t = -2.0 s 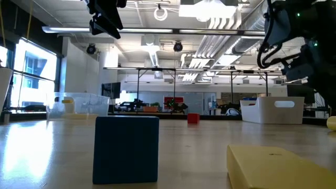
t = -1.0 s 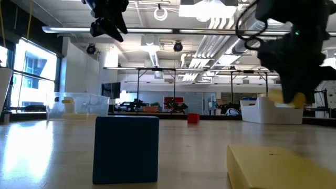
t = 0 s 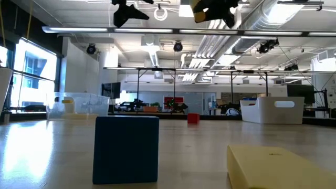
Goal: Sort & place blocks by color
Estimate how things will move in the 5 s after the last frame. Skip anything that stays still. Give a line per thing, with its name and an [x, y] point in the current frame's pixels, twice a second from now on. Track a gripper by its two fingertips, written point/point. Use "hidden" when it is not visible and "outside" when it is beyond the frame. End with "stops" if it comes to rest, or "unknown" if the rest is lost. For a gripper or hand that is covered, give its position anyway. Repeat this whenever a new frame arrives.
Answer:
yellow cylinder block: [197, 11] hidden [182, 0] [179, 1] [167, 17] [149, 42] [112, 64] [99, 72] [94, 82] [89, 110] [91, 113]
robot's left gripper: [149, 18]/[152, 4] outside outside outside [180, 1]/outside [157, 41]/[159, 38] [109, 67]/[113, 68] [95, 72]/[99, 73] [92, 80]/[97, 81] [86, 92]/[92, 94] [86, 92]/[91, 94]
robot's right gripper: [194, 15]/[196, 20] outside outside outside/[173, 4] outside/[173, 7] [177, 18]/[182, 28] [180, 27]/[186, 36] [188, 52]/[197, 61] [187, 77]/[198, 83] [187, 88]/[199, 94] [187, 97]/[199, 102]

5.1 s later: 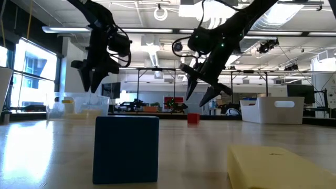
red block: [193, 118] [193, 118] [193, 118] [171, 98] [151, 54] [161, 38] [171, 33] [172, 30] [173, 26] [175, 22] [174, 22]
robot's left gripper: [86, 91]/[92, 92] [96, 82]/[101, 81] [97, 81]/[102, 80] [111, 76]/[116, 71] [123, 63]/[125, 54] [145, 44]/[144, 33] [160, 31]/[157, 21] [161, 32]/[158, 22] [162, 29]/[158, 18] [167, 31]/[163, 17] [168, 26]/[163, 11]
robot's right gripper: [187, 100]/[199, 106] [187, 112]/[200, 118] [188, 118]/[194, 121] [165, 97]/[170, 101] [146, 52]/[148, 58] [158, 35]/[160, 41] [168, 29]/[169, 36] [168, 27]/[169, 34] [168, 19]/[169, 27] stops

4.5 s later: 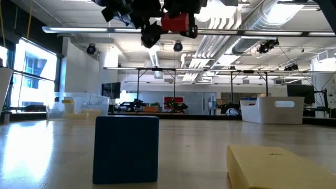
red block: [175, 22] [174, 22] [174, 23] [149, 36] [66, 23] hidden hidden hidden hidden hidden hidden
robot's left gripper: [167, 31]/[163, 17] [168, 26]/[163, 11] [169, 25]/[166, 17] [153, 36]/[152, 28] [67, 20]/[60, 9] outside outside outside outside [11, 31]/outside [23, 33]/[1, 16]
robot's right gripper: [171, 18]/[172, 26] [169, 17]/[170, 25] [169, 17]/[170, 25] [170, 14]/[173, 31] [171, 17]/[175, 34] [167, 19]/[175, 35] outside/[178, 16] outside outside outside/[257, 2] [189, 26]/[276, 55]

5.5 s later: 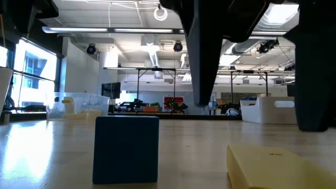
flat yellow rectangular block: [278, 170] [270, 164] [263, 159] [236, 126] [198, 74] [160, 23] [146, 6] [148, 14] [148, 17] [146, 20] [137, 30]
robot's left gripper: [24, 33]/[1, 16] [24, 33]/[1, 16] [25, 33]/[2, 17] [29, 34]/[6, 19] [45, 31]/[24, 11] [97, 25]/[84, 6] [130, 18]/[123, 1] [143, 20]/[140, 4] [145, 24]/[142, 10] [146, 18]/[145, 11] [138, 29]/[137, 22]
robot's right gripper: [210, 107]/[314, 131] outside outside [178, 69]/[200, 75] [143, 21]/[156, 28] outside/[142, 3] outside/[146, 9] [148, 10]/[149, 18] [147, 14]/[148, 21] [149, 15]/[149, 23] [148, 14]/[150, 29]

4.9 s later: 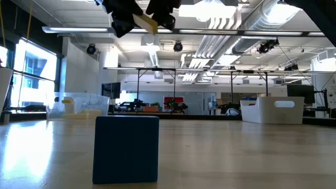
flat yellow rectangular block: [145, 23] [108, 62] [88, 76] [78, 83] [70, 99] [65, 111] [64, 114] stops
blue cube block: [126, 150] [126, 150] [126, 150] [126, 150] [126, 150] [126, 150] [126, 150] [126, 150] [128, 148] [128, 144] [175, 99]
robot's left gripper: [142, 23]/[141, 16] [106, 63]/[107, 61] [92, 68]/[93, 68] [77, 78]/[79, 79] [75, 80]/[77, 81] [77, 78]/[80, 77] [80, 71]/[81, 68] [80, 71]/[81, 68] [81, 71]/[82, 68] [85, 70]/[86, 68] [87, 69]/[88, 67]
robot's right gripper: [149, 16]/[150, 27] [150, 17]/[153, 33] [149, 27]/[157, 39] [139, 12]/[153, 28] outside outside outside/[117, 17] [98, 83]/[119, 97] [123, 185]/[136, 158] [129, 174]/[139, 164] [176, 108]/[178, 104]

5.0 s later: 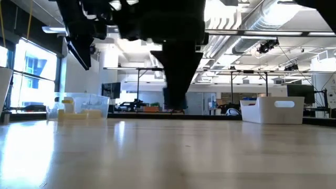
blue cube block: [175, 99] [174, 67] [230, 73] [260, 85] [264, 92] [273, 104] [275, 107] stops
robot's left gripper: [87, 69]/[88, 67] [95, 67]/[97, 65] [100, 66]/[103, 62] [122, 54]/[125, 47] [116, 44]/[118, 35] [95, 28]/[92, 15] [79, 28]/[73, 15] [82, 38]/[75, 24] [88, 44]/[80, 31] stops
robot's right gripper: [176, 108]/[178, 104] [175, 73]/[176, 70] [233, 78]/[234, 75] [262, 88]/[265, 86] [262, 97]/[266, 96] [252, 94]/[265, 93] [225, 70]/[238, 73] [211, 53]/[224, 60] [208, 41]/[220, 50] [211, 31]/[222, 41] [236, 28]/[245, 32]

